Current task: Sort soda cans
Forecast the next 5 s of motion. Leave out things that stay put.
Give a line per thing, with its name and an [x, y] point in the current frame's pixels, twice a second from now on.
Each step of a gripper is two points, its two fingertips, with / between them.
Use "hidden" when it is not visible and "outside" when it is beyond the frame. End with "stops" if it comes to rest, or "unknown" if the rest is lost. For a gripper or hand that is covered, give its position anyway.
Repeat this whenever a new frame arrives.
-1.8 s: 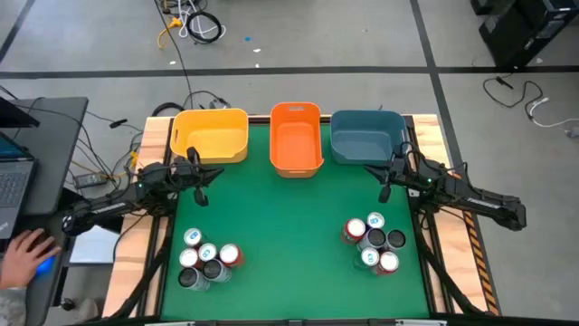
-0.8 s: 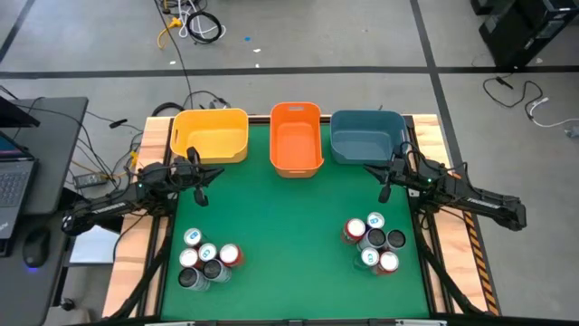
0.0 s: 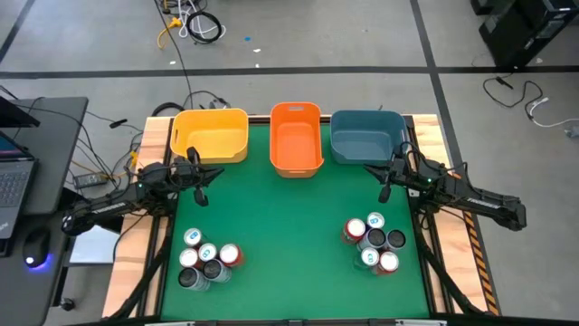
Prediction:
robot's right gripper: [364, 166]/[364, 165] [364, 166]/[364, 165] [363, 166]/[364, 165] [364, 166]/[364, 165] [364, 163]/[365, 162] [373, 151]/[373, 150] [351, 158]/[351, 154] [342, 192]/[342, 181] [346, 231]/[347, 211] [352, 241]/[354, 217] [353, 240]/[354, 221]

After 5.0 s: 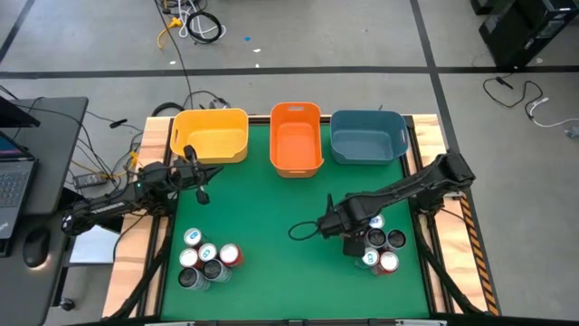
red soda can: [353, 231] [346, 183] [349, 139] [377, 124] [386, 133] [383, 134] [380, 136] [379, 135] [379, 134] hidden hidden
robot's right gripper: [353, 240]/[354, 221] [340, 210]/[341, 192] [349, 139]/[359, 126] [377, 126]/[390, 118] [379, 132]/[393, 124] [377, 138]/[391, 131] [370, 138]/[387, 129] [373, 130]/[388, 122] [366, 122]/[379, 112] [351, 160]/[358, 147] [344, 199]/[350, 187]

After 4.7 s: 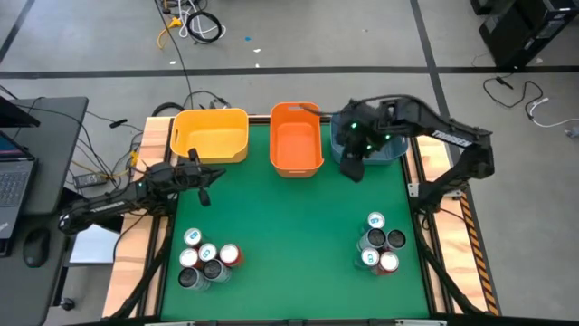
green soda can: [373, 225] [373, 225] [373, 225] [373, 225] [373, 225] [373, 225] [370, 222] [354, 202] [323, 159] [311, 145] [311, 149]
robot's right gripper: [338, 170]/[342, 158] [344, 216]/[352, 201] [354, 240]/[363, 221] [361, 228]/[375, 212] [369, 227]/[383, 212] [368, 229]/[381, 213] [365, 226]/[372, 216] [345, 203]/[353, 193] [324, 154]/[331, 145] [305, 133]/[311, 124] [309, 147]/[314, 138]

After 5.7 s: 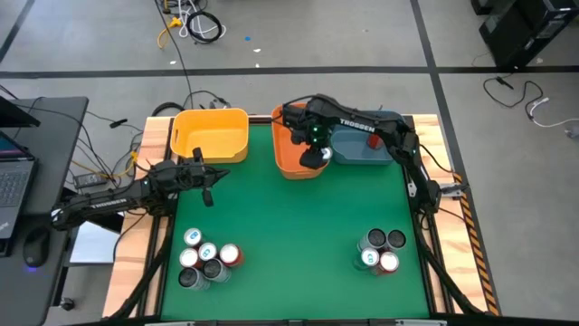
robot's left gripper: [230, 171]/[230, 172] [230, 171]/[230, 172] [230, 171]/[230, 171] [233, 163]/[233, 164] [243, 155]/[243, 156] [238, 151]/[238, 151] [238, 149]/[239, 149] [250, 153]/[250, 153] [236, 179]/[236, 179] [223, 213]/[223, 213] [218, 255]/[218, 255]
robot's right gripper: [316, 161]/[320, 151] [310, 162]/[316, 146] [306, 157]/[312, 141] [309, 155]/[311, 144] [309, 156]/[309, 155] [292, 166]/[292, 166] [291, 164]/[291, 164] [298, 183]/[298, 183] [293, 188]/[293, 184] [286, 190]/[286, 186] [286, 191]/[286, 187]

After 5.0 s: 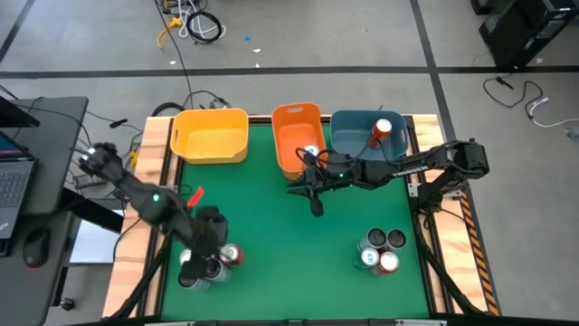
silver can with black top: [217, 271] [217, 271] [217, 271] [217, 271] [216, 271] [215, 272] [215, 273] [223, 249] [233, 213] [225, 149] [206, 125]
red soda can: [233, 255] [233, 255] [233, 255] [233, 255] [233, 255] [233, 254] [233, 254] [241, 238] [249, 223] stops
robot's left gripper: [218, 255]/[218, 255] [218, 274]/[218, 275] [214, 265]/[214, 278] [208, 256]/[212, 280] [209, 256]/[212, 281] [214, 257]/[217, 276] [211, 260]/[212, 277] [213, 231]/[218, 248] [225, 202]/[233, 217] [216, 129]/[228, 139] [192, 112]/[205, 118]
robot's right gripper: [286, 191]/[286, 187] [287, 196]/[287, 191] [287, 198]/[287, 194] [288, 201]/[288, 196] [288, 201]/[288, 196] [288, 201]/[288, 196] [288, 200]/[288, 196] [288, 200]/[288, 196] [288, 204]/[288, 200] stops

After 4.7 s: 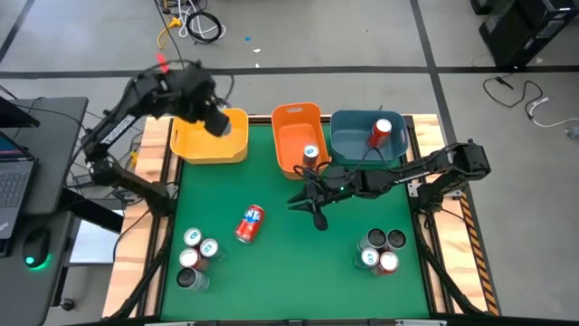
silver can with black top: [216, 123] [200, 127] [203, 131] stops
robot's left gripper: [205, 111]/[217, 119] [188, 116]/[201, 121] [197, 123]/[208, 127] [195, 125]/[209, 129] [193, 126]/[209, 132] [190, 121]/[206, 129] [196, 126]/[209, 136] [220, 166]/[222, 172] [247, 208]/[248, 210] [247, 216]/[251, 224] [245, 207]/[256, 221]

